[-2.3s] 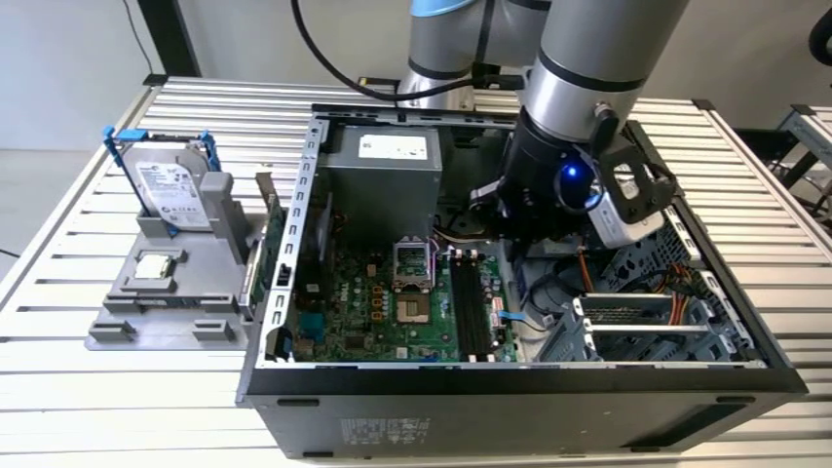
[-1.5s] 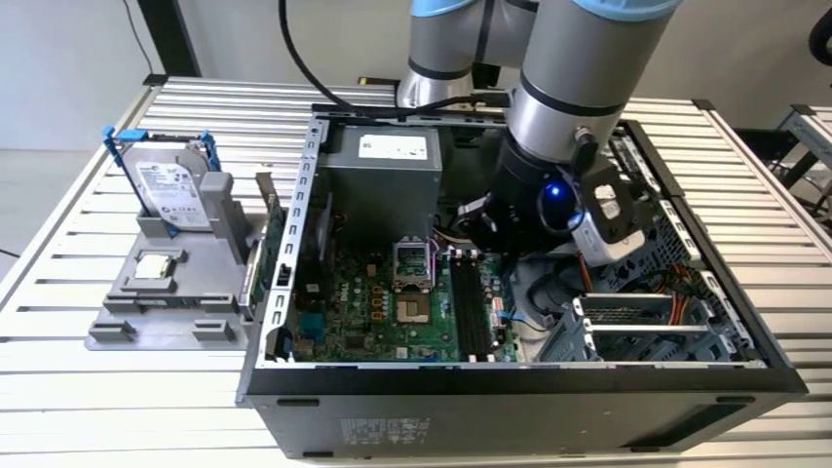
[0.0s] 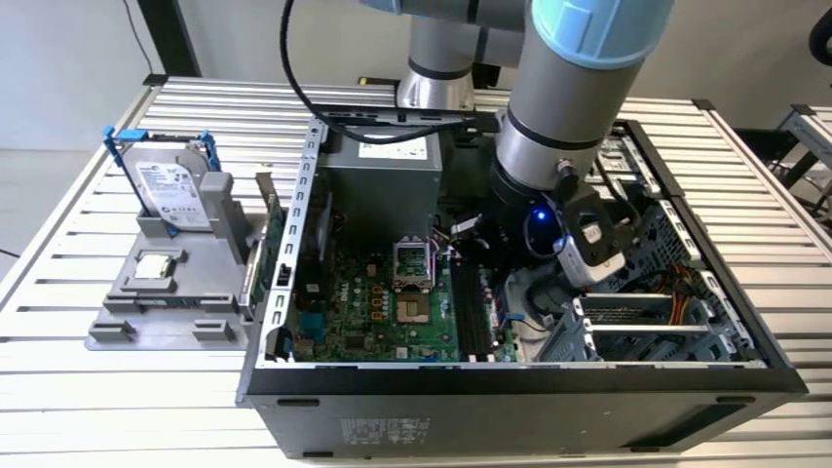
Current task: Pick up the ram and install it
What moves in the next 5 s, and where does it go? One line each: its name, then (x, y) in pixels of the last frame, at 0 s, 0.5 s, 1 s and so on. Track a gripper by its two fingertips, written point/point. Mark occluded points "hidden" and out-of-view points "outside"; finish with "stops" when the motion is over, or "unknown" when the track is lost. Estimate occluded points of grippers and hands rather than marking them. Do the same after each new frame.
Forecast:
RAM stick: (495, 290) (494, 294) (492, 299) (491, 301) stops
gripper: (495, 282)/(495, 282) (494, 286)/(494, 286) (492, 291)/(492, 291) (492, 294)/(492, 294) (491, 295)/(491, 295) (489, 297)/(489, 297) stops

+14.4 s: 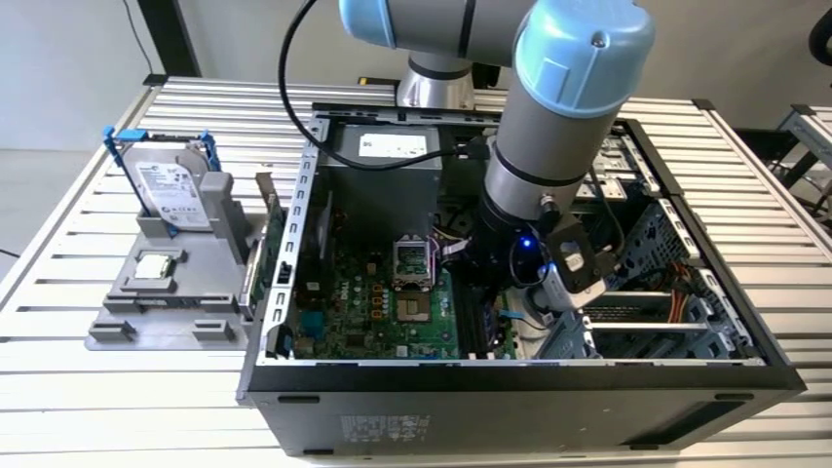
gripper: (487, 299)/(487, 299) (486, 299)/(486, 299) (486, 299)/(486, 299) (486, 300)/(486, 300) (485, 301)/(485, 301) (485, 303)/(485, 303) (485, 303)/(485, 303) (522, 297)/(451, 297) (527, 287)/(454, 287) (531, 278)/(456, 278) (491, 285)/(491, 285)

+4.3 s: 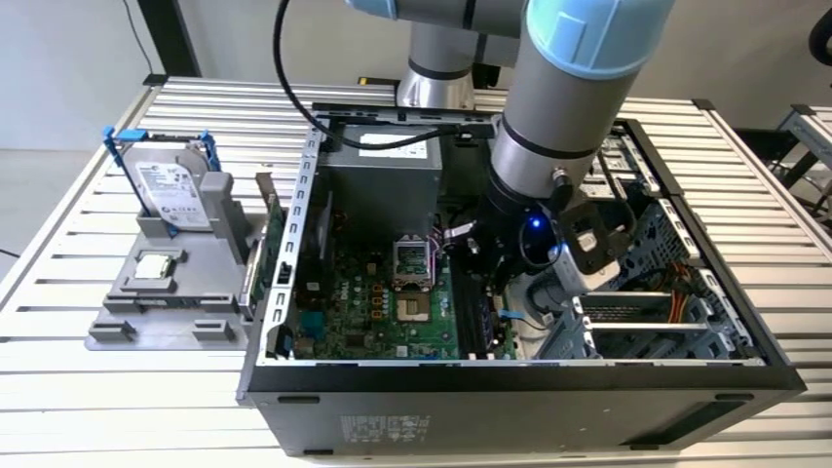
gripper: (530, 280)/(455, 280) (521, 280)/(464, 280) (491, 285)/(491, 285) stops

